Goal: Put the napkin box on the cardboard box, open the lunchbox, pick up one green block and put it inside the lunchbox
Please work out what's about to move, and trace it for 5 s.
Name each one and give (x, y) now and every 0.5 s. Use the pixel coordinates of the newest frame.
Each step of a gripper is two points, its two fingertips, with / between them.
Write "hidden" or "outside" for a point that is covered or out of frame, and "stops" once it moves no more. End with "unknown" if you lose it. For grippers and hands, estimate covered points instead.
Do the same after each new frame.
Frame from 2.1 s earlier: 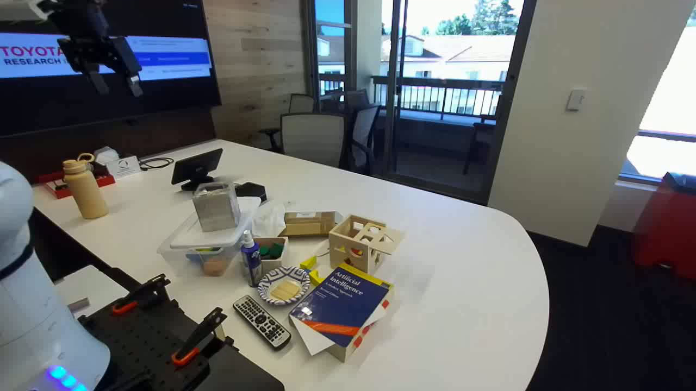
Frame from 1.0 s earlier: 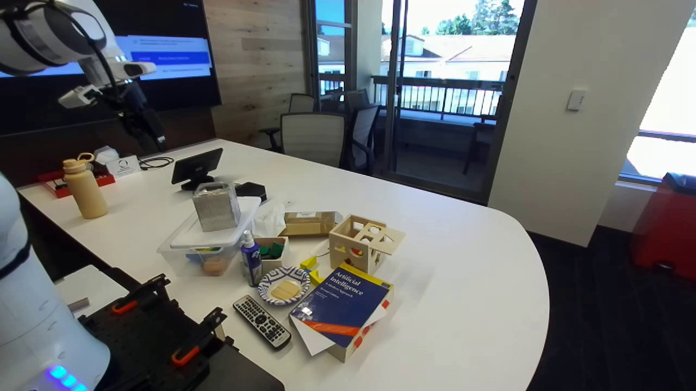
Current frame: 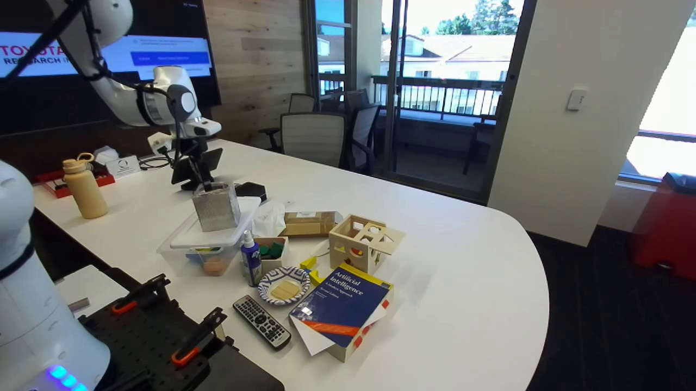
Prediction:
grey napkin box: (216, 206) (216, 206) (214, 198) (219, 173) (240, 161) (266, 169) (292, 177) (302, 188) (304, 196) (307, 206) (308, 209)
gripper: (210, 190)/(202, 180) (219, 196)/(214, 188) (219, 198)/(217, 195) (221, 181)/(221, 180) (251, 157)/(250, 157) (281, 164)/(281, 163) (298, 179)/(298, 179) (306, 189)/(306, 189) (306, 197)/(306, 196) (305, 197)/(306, 194) (302, 186)/(303, 180)

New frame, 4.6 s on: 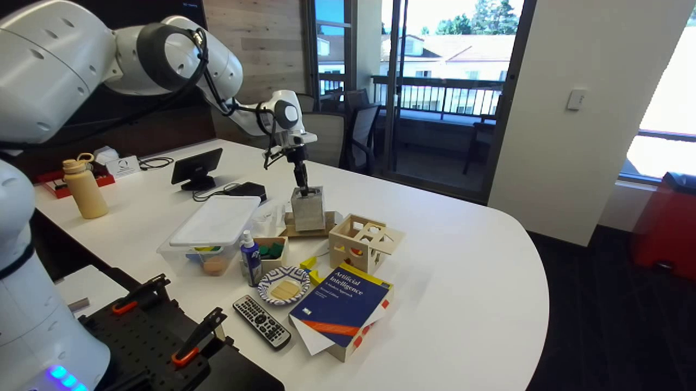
gripper: (305, 196)/(306, 192) (301, 182)/(302, 176) (276, 157)/(276, 151) (245, 180)/(247, 174) (207, 231)/(212, 224) (171, 277)/(180, 264) (178, 264)/(183, 249) (182, 258)/(185, 243) (184, 258)/(187, 244) (187, 258)/(189, 244) (191, 252)/(190, 239)

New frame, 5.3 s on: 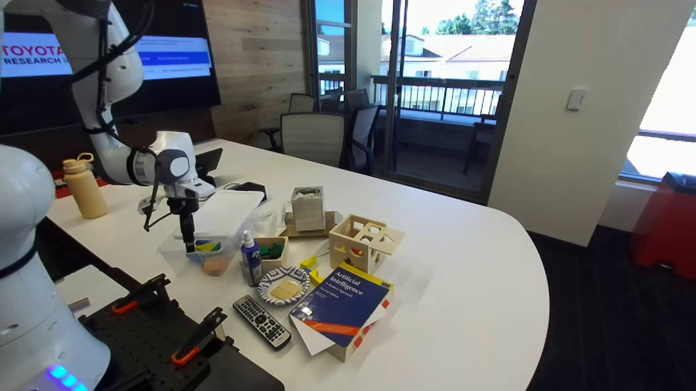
white lunchbox lid: (221, 213) (225, 209) (229, 206) (233, 202) (237, 199) stops
gripper: (192, 250)/(190, 238) (197, 249)/(194, 237) (200, 244)/(195, 233) (203, 239)/(198, 228) (212, 231)/(207, 220) (246, 220)/(244, 208) (256, 227)/(260, 213) (250, 245)/(258, 230) (247, 251)/(258, 236) (249, 250)/(262, 234) (254, 251)/(268, 236)

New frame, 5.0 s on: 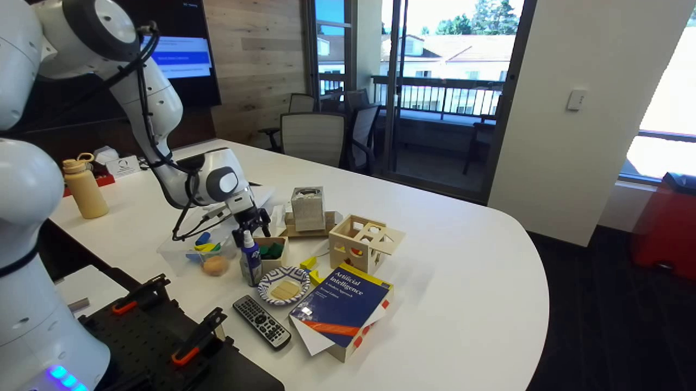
green block: (266, 251) (266, 251) (266, 250) (266, 248) (266, 248) (262, 236) (254, 222) (217, 206) (201, 216) (196, 237) (193, 259)
gripper: (254, 251)/(268, 236) (255, 255)/(270, 239) (258, 255)/(269, 243) (262, 252)/(267, 246) (261, 249)/(266, 244) (259, 238)/(263, 232) (252, 225)/(256, 219) (216, 208)/(219, 202) (192, 217)/(195, 211) (203, 233)/(205, 227) (202, 234)/(206, 222)

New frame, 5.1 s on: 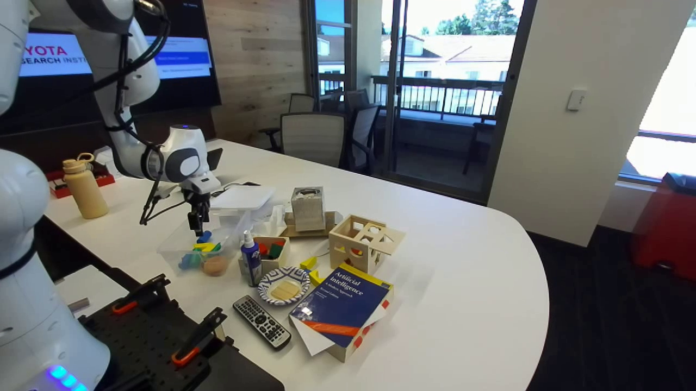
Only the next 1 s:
gripper: (202, 234)/(206, 221) (203, 219)/(206, 204) (204, 188)/(203, 175)

